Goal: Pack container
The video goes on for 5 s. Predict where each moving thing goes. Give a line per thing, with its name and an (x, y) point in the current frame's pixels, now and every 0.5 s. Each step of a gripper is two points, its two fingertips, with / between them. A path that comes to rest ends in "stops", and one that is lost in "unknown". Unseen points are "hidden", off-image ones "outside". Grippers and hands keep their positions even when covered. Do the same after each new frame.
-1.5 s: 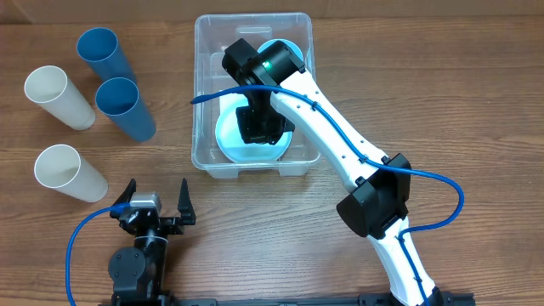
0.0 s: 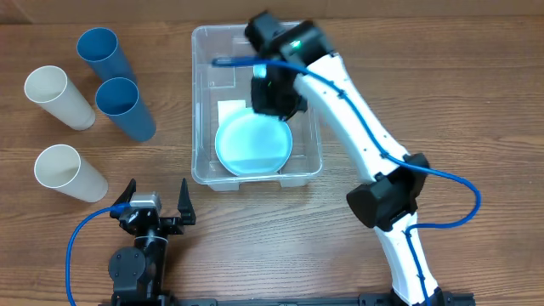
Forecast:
dark blue cup: (125, 109) (125, 109) (125, 109) (125, 109) (126, 110) (126, 111) (111, 73) hidden (218, 59) (210, 60) (207, 56)
robot's left gripper: (136, 180)/(183, 179) (136, 180)/(183, 179) (130, 179)/(175, 174) (99, 132)/(155, 122) (109, 76)/(158, 72) (135, 108)/(160, 107) (133, 72)/(133, 72) (229, 35)/(229, 35) (233, 64)/(233, 64) (221, 57)/(221, 57) (210, 68)/(241, 70)
robot's right gripper: (271, 111)/(271, 111) (444, 37)/(482, 66) (477, 41)/(512, 74) stops

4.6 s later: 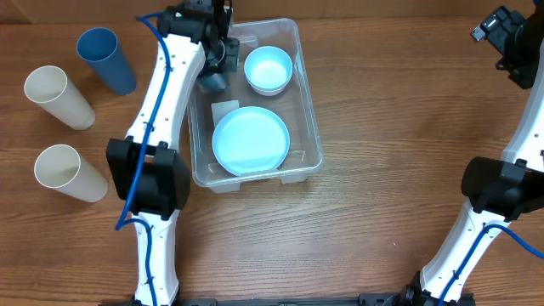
clear plastic bin: (252, 105) (252, 105) (252, 105) (252, 105) (252, 105) (248, 105) (244, 105) (239, 106) stops
light blue plate: (251, 140) (251, 140) (251, 140) (251, 140) (251, 140) (248, 141) (244, 141) (240, 142) stops
dark blue cup: (208, 60) (207, 55) (205, 53) hidden (205, 53) stops
robot's left gripper: (222, 63)/(222, 63) (210, 66)/(243, 68) (204, 43)/(241, 45) (226, 54)/(233, 55) (266, 127)/(266, 127) (240, 145)/(240, 145) (194, 141)/(194, 141) (197, 116)/(197, 116) (113, 31)/(167, 23) (72, 24)/(119, 17) (115, 59)/(135, 57)

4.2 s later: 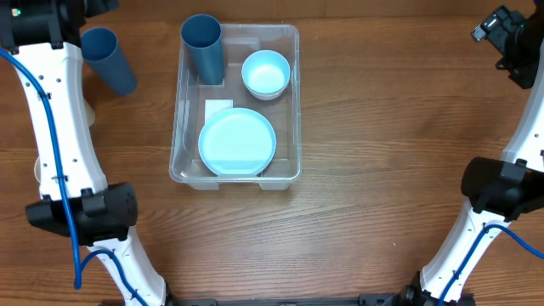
dark blue cup: (204, 49) (204, 49) (204, 49) (204, 49) (204, 49) (205, 56) (208, 60) stops
dark blue cup: (105, 60) hidden hidden hidden (200, 34) (201, 42) (205, 48) stops
robot's left gripper: (43, 4)/outside (89, 41)/(133, 37) (129, 60)/(129, 60) outside (214, 25)/(215, 25) (203, 21)/(204, 21) (199, 15)/(209, 17) (159, 24)/(196, 27) (69, 123)/(113, 113) (76, 161)/(112, 139) (76, 164)/(103, 149)

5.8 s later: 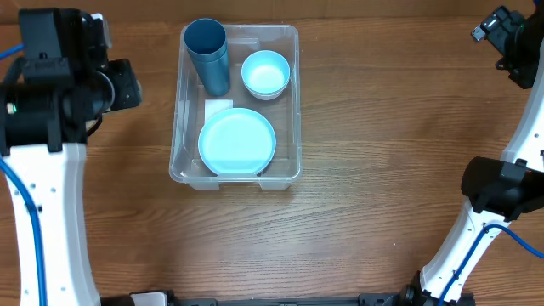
cream cup: (104, 95) (141, 96) (179, 98) (209, 99) hidden hidden hidden (203, 104) stops
robot's left gripper: (123, 83)/(123, 83) (211, 87)/(211, 87) (214, 94)/(214, 94) (218, 89)/(218, 89) (217, 88)/(218, 88) (219, 110)/(219, 110) (210, 101)/(231, 105) (205, 82)/(229, 87) (192, 61)/(216, 65) (195, 69)/(217, 73) (191, 84)/(214, 89)

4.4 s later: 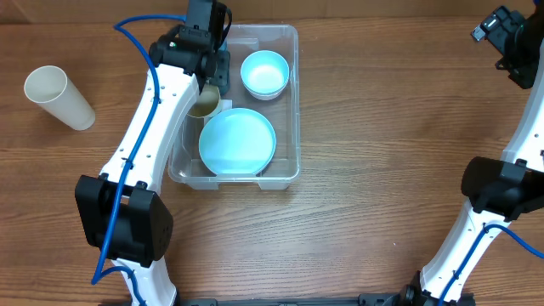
cream cup: (203, 104) (205, 102) (206, 101) (204, 92) stops
cream cup: (59, 98) (59, 98) (59, 98) (59, 98) (59, 98) (59, 98) (59, 98) (107, 55) (145, 36) (167, 53) (189, 70)
robot's left gripper: (193, 67)/(214, 70) (189, 80)/(213, 84) (203, 94)/(224, 98) (198, 72)/(220, 76) (188, 43)/(212, 48) (48, 55)/(99, 40) (60, 93)/(90, 77) (73, 56)/(73, 56) (196, 60)/(196, 60) (204, 58)/(204, 59) (188, 55)/(207, 59)

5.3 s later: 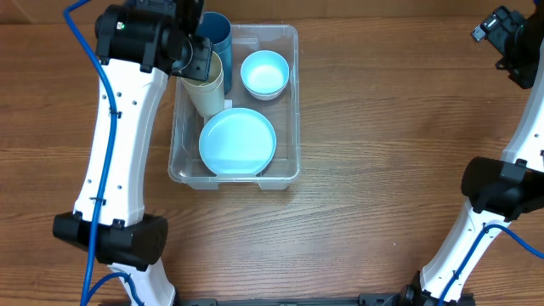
robot's left gripper: (170, 57)/(201, 63) (125, 92)/(186, 97) (96, 97)/(165, 100) (96, 140)/(157, 141) (139, 177)/(186, 181) (128, 184)/(176, 182) stops
robot's right gripper: (477, 41)/(512, 74) (477, 41)/(512, 73) (477, 41)/(512, 73) (477, 40)/(512, 73) (477, 40)/(512, 73) (477, 40)/(512, 73) (476, 40)/(511, 73) (395, 17)/(448, 41) (419, 50)/(483, 37) (384, 141)/(439, 122) (368, 171)/(415, 154)

